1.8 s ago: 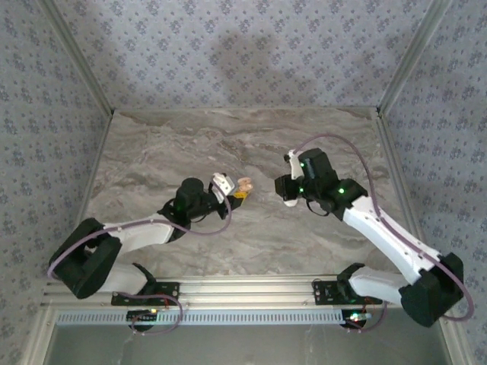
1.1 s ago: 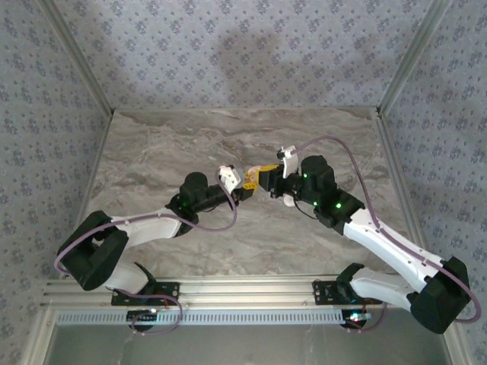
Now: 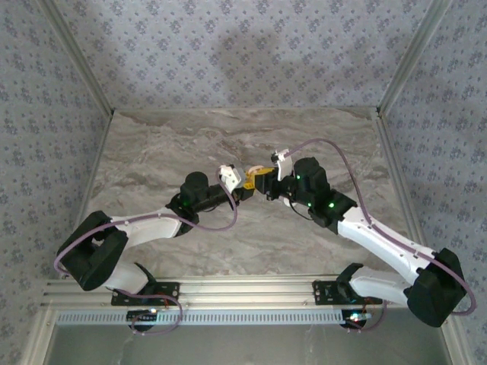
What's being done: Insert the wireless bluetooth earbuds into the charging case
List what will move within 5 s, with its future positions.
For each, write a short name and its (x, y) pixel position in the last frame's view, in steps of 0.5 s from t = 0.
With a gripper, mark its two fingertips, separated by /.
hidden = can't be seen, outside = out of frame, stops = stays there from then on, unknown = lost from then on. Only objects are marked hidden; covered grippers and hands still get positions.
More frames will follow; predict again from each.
pink charging case: (255, 172) (255, 171) (254, 171) (254, 170) (240, 164) (237, 167) (236, 167) (235, 167) (234, 168) (238, 170) (256, 174)
pink earbud: (254, 172) (266, 185) (277, 198) (288, 211) (296, 217) (296, 217) (294, 217) (294, 216) (294, 216) (292, 208) hidden
robot's left gripper: (256, 178)/(258, 182) (255, 177)/(258, 182) (255, 177)/(258, 181) (255, 176)/(257, 180) (239, 169)/(243, 173) (236, 173)/(239, 177) (235, 173)/(238, 176) (234, 172)/(237, 176) (234, 173)/(237, 177) (236, 175)/(239, 178) (255, 179)/(257, 183)
robot's right gripper: (253, 176)/(256, 175) (252, 179)/(259, 176) (251, 180)/(262, 173) (257, 173)/(268, 168) (289, 197)/(301, 200) (293, 219)/(305, 224) (290, 212)/(299, 216) (290, 209)/(299, 211) (291, 211)/(298, 212) (291, 204)/(296, 205) (276, 165)/(280, 165)

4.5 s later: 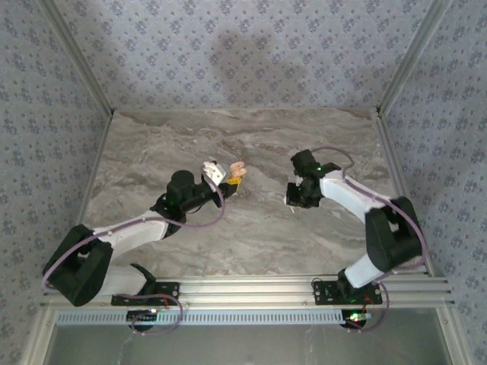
pink charging case: (238, 170) (256, 174) (257, 170) (258, 167) (259, 163) (258, 162) (258, 162) (259, 162) (260, 163) (260, 164) (263, 167)
pink earbud: (292, 208) hidden hidden hidden hidden (260, 162) (259, 162) (259, 163) hidden hidden hidden
robot's left gripper: (237, 175)/(240, 179) (255, 178)/(257, 183) (259, 171)/(262, 175) (259, 167)/(262, 171) (259, 168)/(262, 172) stops
robot's right gripper: (291, 203)/(295, 204) (276, 164)/(280, 165) (258, 156)/(261, 156) (256, 159)/(260, 159) (259, 162)/(262, 161) (262, 162)/(266, 161) (259, 161)/(262, 161) (258, 163)/(262, 162) (258, 165)/(264, 165) (257, 166)/(266, 165) (263, 162)/(275, 159)

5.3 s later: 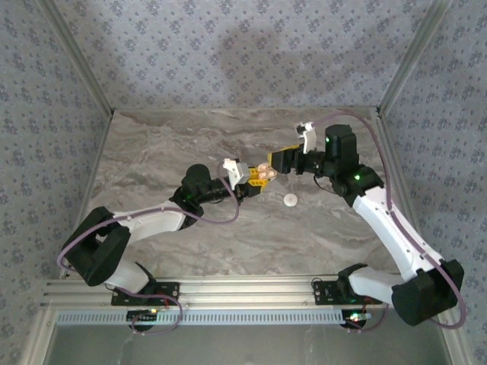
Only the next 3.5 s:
pink charging case: (266, 172) (264, 177) (265, 171) (261, 194) (255, 205) stops
robot's left gripper: (266, 175)/(267, 180) (264, 181)/(265, 186) (261, 174)/(264, 178) (259, 198)/(262, 198) (234, 198)/(249, 200) (164, 166)/(191, 166) (131, 188)/(158, 185) (130, 181)/(156, 176)
robot's right gripper: (268, 157)/(281, 153) (261, 171)/(266, 167) (278, 168)/(287, 168) (293, 181)/(305, 187) (302, 180)/(325, 187) (339, 184)/(364, 192) (335, 171)/(360, 176) (323, 174)/(348, 175)

